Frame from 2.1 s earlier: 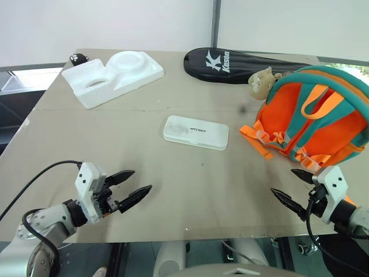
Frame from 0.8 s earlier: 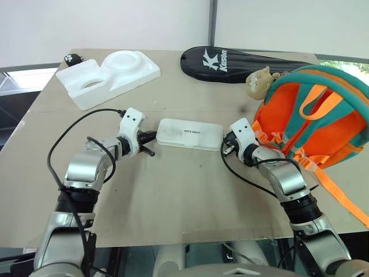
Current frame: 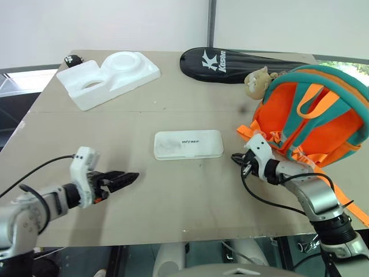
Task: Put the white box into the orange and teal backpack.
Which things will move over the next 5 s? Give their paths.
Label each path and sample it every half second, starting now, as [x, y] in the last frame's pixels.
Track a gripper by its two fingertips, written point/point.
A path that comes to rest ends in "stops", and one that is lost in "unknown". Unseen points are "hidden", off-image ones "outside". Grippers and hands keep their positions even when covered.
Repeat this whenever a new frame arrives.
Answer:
white flat box: [189, 145] [187, 145] [183, 146] [183, 142] [178, 133] [185, 125] [180, 125] [167, 114] [165, 114] [163, 114] [162, 120]
orange and teal backpack: [314, 117] [314, 117] [314, 117] [314, 117] [314, 117] [315, 114] [311, 111] [270, 107] [263, 110] [255, 113] [249, 110]
tan plush keychain: [258, 84] [258, 84] [257, 84] [260, 84] [263, 84] [263, 82] [269, 76] [244, 61] [229, 92] [213, 124] [229, 149]
left gripper: [139, 174]/[125, 173] [156, 156]/[148, 158] [177, 143]/[172, 148] [174, 140]/[171, 144] [170, 131]/[167, 136] [177, 124]/[174, 129] [173, 124]/[170, 129] [161, 115]/[159, 120] [157, 116]/[154, 120] [153, 117]/[150, 120] [148, 122]/[144, 124]
right gripper: [231, 157]/[234, 154] [224, 146]/[227, 143] [213, 138]/[217, 136] [231, 139]/[237, 135] [275, 150]/[302, 136] [293, 123]/[314, 118] [273, 104]/[278, 103] [220, 87]/[224, 85] [229, 105]/[232, 103] [238, 123]/[241, 121] [242, 129]/[244, 126]

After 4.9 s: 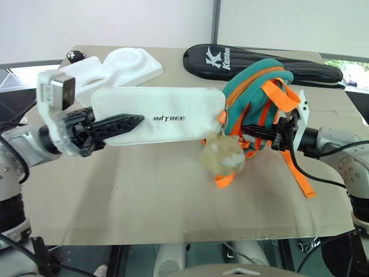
white flat box: [159, 115] [166, 128] [143, 110] [170, 125] [178, 133] [185, 130] [191, 127] [187, 121] [184, 120] [185, 119] [197, 116]
orange and teal backpack: [249, 111] [249, 109] [252, 110] [254, 110] [253, 111] [251, 110] [249, 110] [252, 109] [253, 109] [255, 109] [260, 108]
tan plush keychain: [223, 155] [239, 132] [210, 139] [221, 148] [228, 158] [226, 152] [223, 147] [214, 141] [210, 142] [210, 139] [211, 131]
left gripper: [144, 117]/[141, 120] [153, 131]/[149, 132] [133, 114]/[129, 116] [159, 130]/[154, 128] [167, 139]/[162, 133] [174, 137]/[169, 130] [181, 134]/[176, 126] [179, 130]/[176, 121] [177, 131]/[174, 120] [178, 129]/[175, 118] [189, 124]/[187, 114]
right gripper: [240, 129]/[242, 126] [247, 129]/[249, 126] [248, 130]/[250, 128] [249, 131]/[251, 128] [249, 132]/[251, 129] [247, 132]/[248, 129] [244, 132]/[246, 129] [232, 130]/[234, 127] [225, 125]/[227, 122] [225, 121]/[227, 119] [226, 120]/[228, 117]

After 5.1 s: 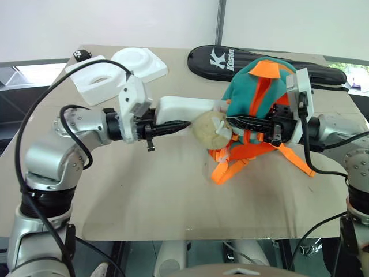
white flat box: [199, 115] [206, 115] [225, 113] [225, 117] [199, 113] [182, 117] hidden hidden hidden hidden hidden
orange and teal backpack: [261, 108] [266, 111] [281, 128] [296, 131] [272, 120] [242, 124] [243, 124] [238, 119] [238, 117] [236, 116] [233, 110]
tan plush keychain: [212, 130] [214, 131] [222, 128] [224, 132] [210, 125] [198, 134] [193, 131] [193, 108] [190, 111] [171, 86] [160, 113]
left gripper: [191, 123]/[189, 113] [196, 125]/[195, 115] [216, 123]/[216, 113] [215, 128]/[216, 118] [190, 123]/[189, 113] [187, 128]/[185, 117] [220, 127]/[218, 115] [194, 126]/[189, 110] [188, 119]/[180, 113] [178, 77]/[172, 81] [163, 104]/[160, 110]
right gripper: [226, 119]/[228, 117] [227, 115]/[228, 113] [224, 118]/[226, 116] [230, 120]/[232, 117] [228, 106]/[230, 104] [219, 124]/[221, 121] [225, 132]/[227, 130] [232, 127]/[233, 124] [233, 121]/[234, 119] [240, 111]/[242, 108] [254, 86]/[258, 84]

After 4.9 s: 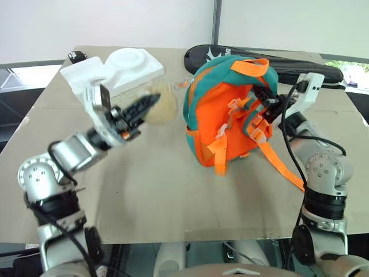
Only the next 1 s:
orange and teal backpack: [231, 110] [242, 108] [250, 102]
tan plush keychain: [158, 104] [170, 147] [171, 116]
left gripper: [160, 95]/[157, 102] [176, 141]/[171, 144] [179, 114]/[171, 113]
right gripper: [251, 88]/[254, 85] [267, 79]/[271, 77] [273, 97]/[277, 94]

